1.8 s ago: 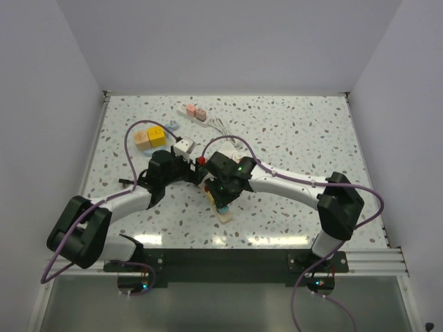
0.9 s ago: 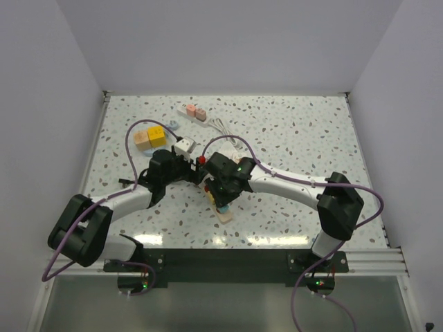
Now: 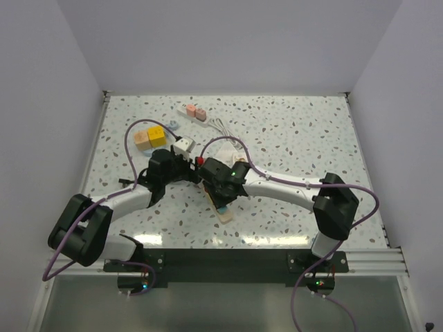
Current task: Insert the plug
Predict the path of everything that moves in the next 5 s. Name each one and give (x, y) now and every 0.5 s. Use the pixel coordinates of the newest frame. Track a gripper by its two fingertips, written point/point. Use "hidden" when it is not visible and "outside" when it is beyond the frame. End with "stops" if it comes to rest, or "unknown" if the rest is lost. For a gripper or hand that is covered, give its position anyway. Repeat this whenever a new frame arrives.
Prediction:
robot's left gripper: (193, 160)/(208, 169) (194, 160)/(209, 169) (195, 161)/(210, 170) (195, 161)/(210, 170) (195, 161)/(210, 170) (196, 161)/(210, 170) (196, 161)/(211, 171) (197, 162)/(211, 171) (194, 157)/(209, 168) (185, 147)/(204, 158) (180, 150)/(199, 159)
robot's right gripper: (217, 205)/(223, 202) (215, 206)/(220, 202) (216, 206)/(221, 202) (216, 207)/(222, 204) (216, 208)/(222, 205) (216, 208)/(222, 205) (215, 208)/(221, 205) (216, 209)/(221, 206) (214, 210)/(220, 207) (210, 209)/(216, 206) (207, 206)/(212, 202)

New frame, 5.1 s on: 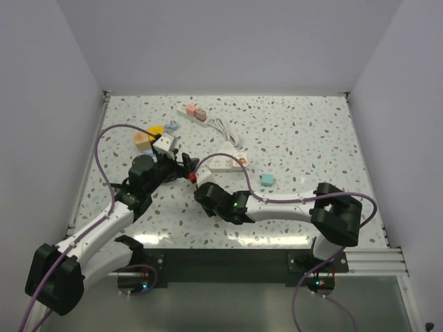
teal plug: (267, 180) (267, 180) (267, 180) hidden hidden (267, 180) hidden hidden hidden (242, 175) (242, 178)
beige power strip with coloured plugs: (201, 190) (195, 187) stops
robot's left gripper: (179, 150)/(199, 159) (163, 147)/(186, 152) (157, 148)/(180, 152) (170, 145)/(193, 152) (184, 148)/(203, 157) (205, 157)/(222, 169) (212, 161)/(229, 173) (222, 171)/(235, 188) (228, 163)/(243, 183) (236, 165)/(249, 186) (244, 166)/(252, 178)
robot's right gripper: (206, 205)/(211, 201) (196, 199)/(201, 195) (191, 200)/(199, 193) (194, 196)/(207, 183) (251, 173)/(271, 168) (257, 180)/(275, 177) (261, 178)/(271, 176) (251, 171)/(260, 170) (240, 168)/(247, 167) (237, 171)/(241, 169) (237, 173)/(240, 170)

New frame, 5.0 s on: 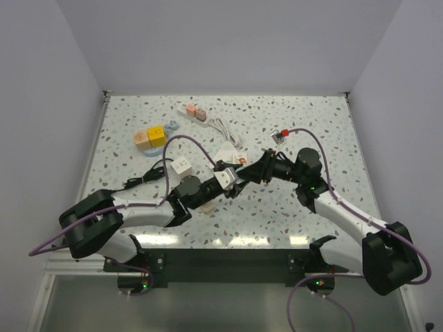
teal plug: (242, 178) hidden hidden hidden hidden hidden (277, 154) (276, 156) stops
white triangular power strip with cube adapter: (229, 159) (229, 159) (229, 159) (229, 159) (229, 159) hidden hidden hidden hidden (246, 155) (249, 155)
robot's left gripper: (244, 166)/(252, 179) (246, 170)/(253, 183) (246, 173)/(253, 186) (244, 174)/(251, 187) (239, 167)/(251, 188) (227, 159)/(242, 179) (233, 143)/(245, 165) (240, 151)/(247, 172) (244, 151)/(252, 165) (251, 143)/(265, 149) (253, 145)/(273, 151)
robot's right gripper: (237, 173)/(240, 171) (242, 171)/(250, 166) (238, 181)/(247, 173) (240, 183)/(247, 177) (242, 177)/(248, 173) (268, 154)/(275, 152) (276, 155)/(283, 153) (274, 159)/(281, 157) stops

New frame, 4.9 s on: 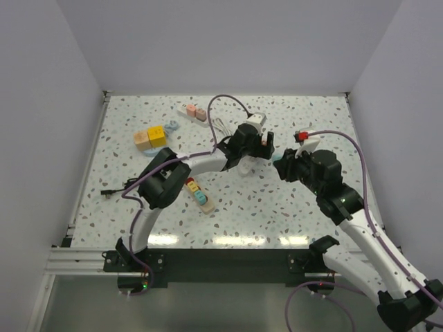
teal plug: (278, 158) (271, 165) (266, 168) (265, 170) (264, 170) (263, 171) (264, 172) (265, 173) (262, 174) (254, 176) (245, 179)
white triangular power strip with cube adapter: (251, 156) (237, 154) (233, 153) (232, 153) (232, 153) (232, 153) (234, 156) (237, 160) (238, 163) (236, 165) (235, 168)
beige power strip with coloured plugs: (193, 186) (193, 186) (193, 186) (193, 186) (193, 186) (193, 186) (197, 191) (201, 197) (205, 202) (207, 207) (210, 212)
robot's left gripper: (254, 144)/(273, 149) (234, 142)/(252, 151) (229, 137)/(243, 151) (217, 133)/(230, 145) (208, 142)/(222, 146) (214, 146)/(225, 148) (220, 145)/(224, 145) (220, 150)/(224, 150) (221, 154)/(226, 154) (220, 158)/(225, 158) (215, 162)/(225, 163)
robot's right gripper: (276, 161)/(283, 159) (269, 167)/(275, 165) (265, 168)/(272, 166) (264, 169)/(270, 168) (263, 169)/(269, 168) (262, 171)/(268, 170) (263, 171)/(269, 169) (263, 173)/(269, 171) (262, 173)/(268, 172) (247, 176)/(253, 175) (244, 177)/(250, 176)

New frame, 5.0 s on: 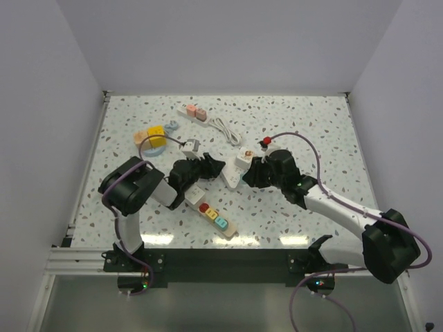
teal plug: (246, 178) (240, 180) (233, 175) hidden hidden hidden hidden hidden hidden hidden hidden
robot's left gripper: (215, 162)/(225, 163) (211, 164)/(223, 166) (209, 166)/(222, 169) (208, 169)/(221, 172) (208, 169)/(221, 173) (208, 169)/(221, 173) (207, 170)/(221, 174) stops
robot's right gripper: (244, 177)/(250, 176) (238, 179)/(243, 178) (231, 172)/(237, 172) (231, 175)/(237, 176) (234, 175)/(241, 176) (232, 175)/(238, 176) (231, 175)/(237, 176) (233, 176)/(239, 177) (231, 176)/(238, 177) (231, 174)/(237, 176) (233, 169)/(239, 171)

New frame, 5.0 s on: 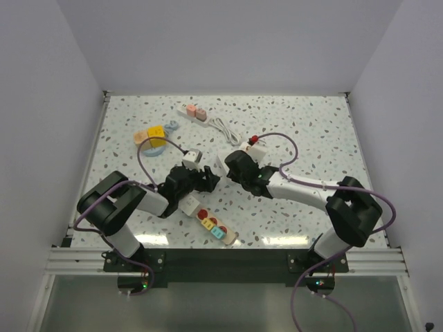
teal plug: hidden hidden (236, 155) (233, 144) (229, 133) stops
white triangular power strip with cube adapter: (234, 161) (236, 154) (236, 143) (232, 135) (226, 126) stops
coiled white cable: (225, 131) (225, 131) (228, 126) (229, 118) (230, 111) stops
robot's left gripper: (206, 173)/(220, 177) (204, 175)/(218, 180) (205, 174)/(219, 181) (205, 173)/(219, 181) (206, 174)/(219, 182) (205, 175)/(218, 182) (204, 176)/(217, 184) (202, 176)/(216, 185) (201, 158)/(219, 166) (164, 140)/(187, 140) (146, 141)/(171, 138)
robot's right gripper: (232, 169)/(239, 171) (235, 160)/(241, 163) (236, 150)/(241, 153) (232, 141)/(238, 144) (228, 129)/(234, 131) (226, 128)/(232, 129) (225, 130)/(231, 131) (223, 132)/(232, 133) (227, 147)/(246, 146) (255, 147)/(279, 145) (292, 149)/(319, 153)

